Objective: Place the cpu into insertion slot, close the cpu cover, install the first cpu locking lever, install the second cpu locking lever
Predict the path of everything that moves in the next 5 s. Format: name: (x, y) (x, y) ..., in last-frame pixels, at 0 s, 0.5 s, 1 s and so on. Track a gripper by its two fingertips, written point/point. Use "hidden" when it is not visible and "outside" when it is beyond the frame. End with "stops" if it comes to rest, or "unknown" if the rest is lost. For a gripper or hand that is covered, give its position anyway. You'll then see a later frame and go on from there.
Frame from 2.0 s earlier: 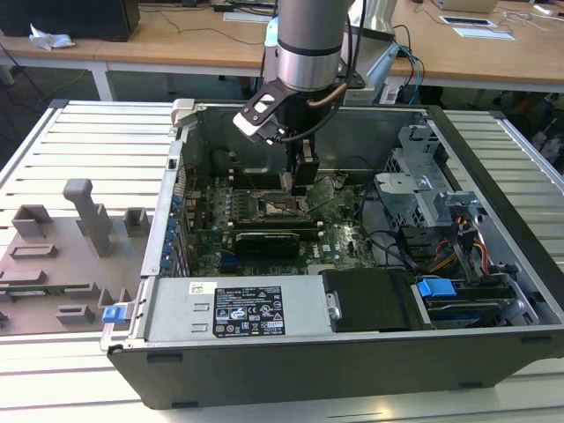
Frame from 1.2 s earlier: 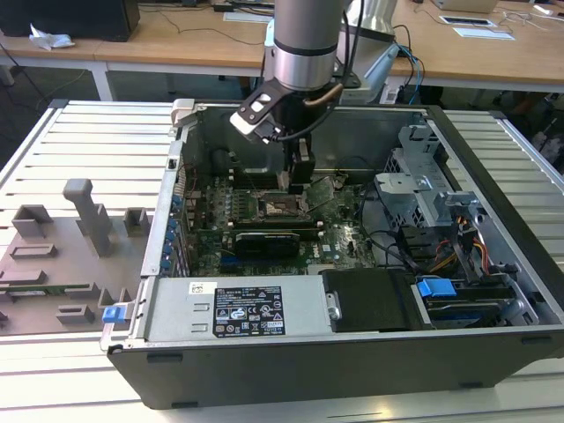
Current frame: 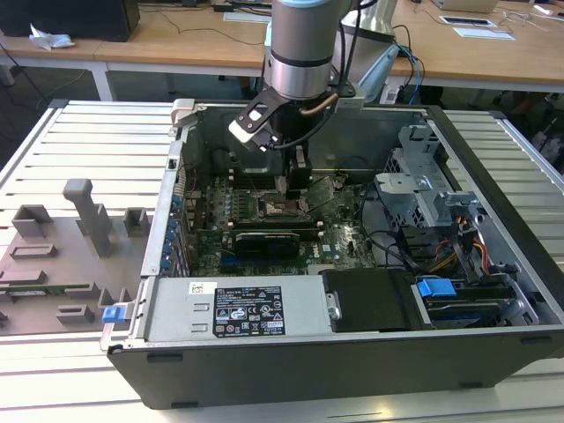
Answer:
square silver CPU: (283, 185) (282, 192) (280, 197) (279, 200) stops
gripper: (292, 198)/(289, 179) (291, 202)/(287, 184) (286, 208)/(283, 190) (282, 211)/(279, 193) (281, 214)/(278, 195) (281, 215)/(279, 197) (281, 215)/(279, 197) (281, 216)/(279, 198) (281, 216)/(279, 194) (282, 206)/(280, 187) (281, 189)/(281, 188)

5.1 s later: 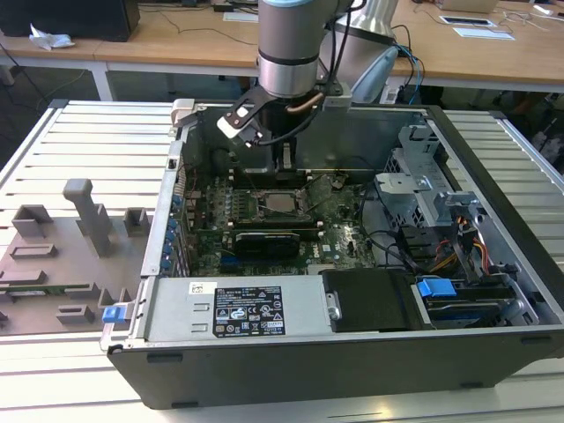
gripper: (281, 188)/(281, 187) (282, 181)/(282, 181) (282, 175)/(282, 175) (282, 174)/(282, 174) (282, 174)/(282, 174) (282, 174)/(282, 174) (287, 174)/(287, 174) (298, 174)/(298, 174) (307, 174)/(307, 174) (313, 174)/(313, 174) (316, 174)/(316, 174)

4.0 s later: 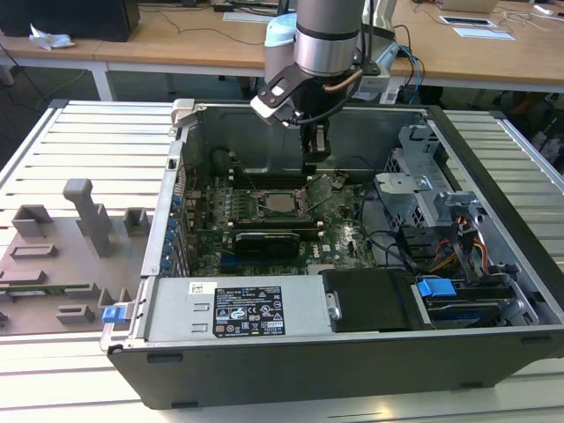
gripper: (307, 174)/(307, 174) (313, 174)/(313, 174) (316, 174)/(316, 174) (320, 174)/(320, 174) (325, 174)/(325, 174) (331, 174)/(331, 174) (337, 174)/(337, 174) (342, 175)/(342, 175) (342, 178)/(342, 178) (341, 183)/(341, 183) (339, 186)/(339, 186)

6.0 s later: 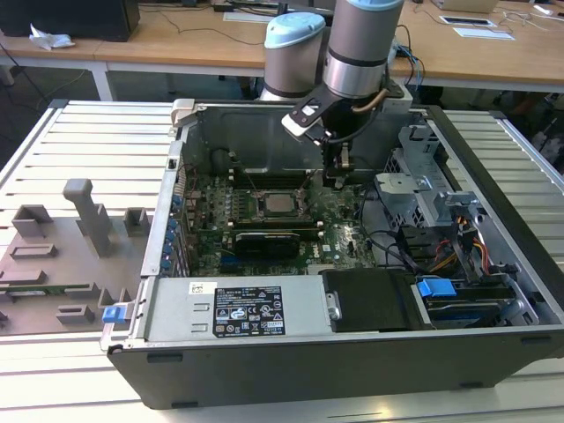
metal CPU cover frame: (308, 189) (306, 188) (303, 188) (302, 188) (300, 188) (299, 188) (293, 192) (280, 202) stops
gripper: (327, 186)/(327, 186) (323, 186)/(323, 186) (320, 186)/(320, 186) (318, 186)/(318, 186) (316, 186)/(316, 186) (313, 186)/(313, 186) (310, 186)/(310, 186) (306, 186)/(306, 186) (301, 186)/(301, 186) (295, 187)/(295, 186) (288, 187)/(288, 187)

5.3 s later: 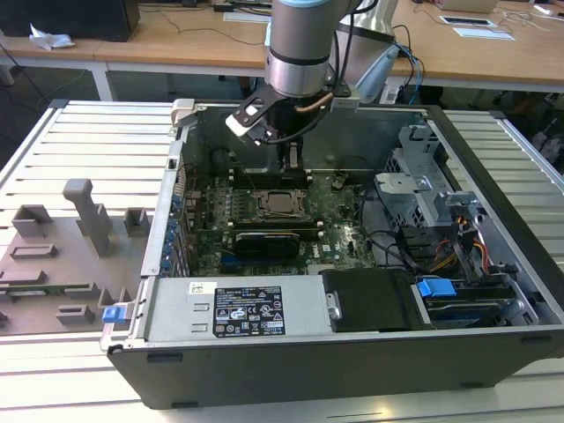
gripper: (285, 187)/(285, 187) (281, 188)/(281, 187) (278, 190)/(278, 190) (275, 193)/(275, 193) (270, 197)/(270, 197) (265, 201)/(265, 201) (263, 203)/(263, 203) (263, 204)/(263, 204) (264, 202)/(264, 202) (273, 202)/(273, 202) (287, 202)/(287, 201)

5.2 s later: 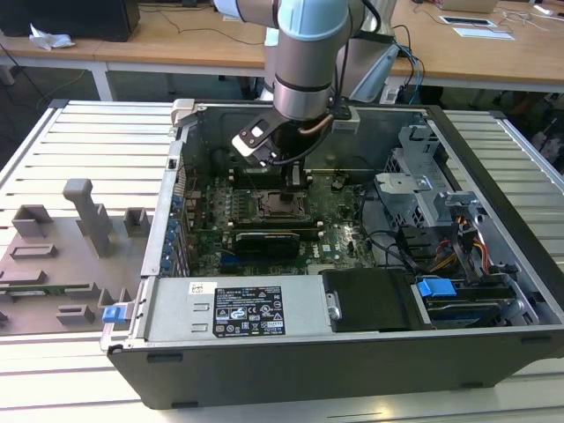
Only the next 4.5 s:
gripper: (287, 200)/(287, 200) (287, 199)/(287, 199) (287, 197)/(287, 197) (287, 197)/(287, 197) (287, 197)/(287, 196) (287, 194)/(287, 194) (288, 191)/(288, 191) (288, 187)/(288, 187) (289, 182)/(289, 182) (289, 178)/(289, 178)

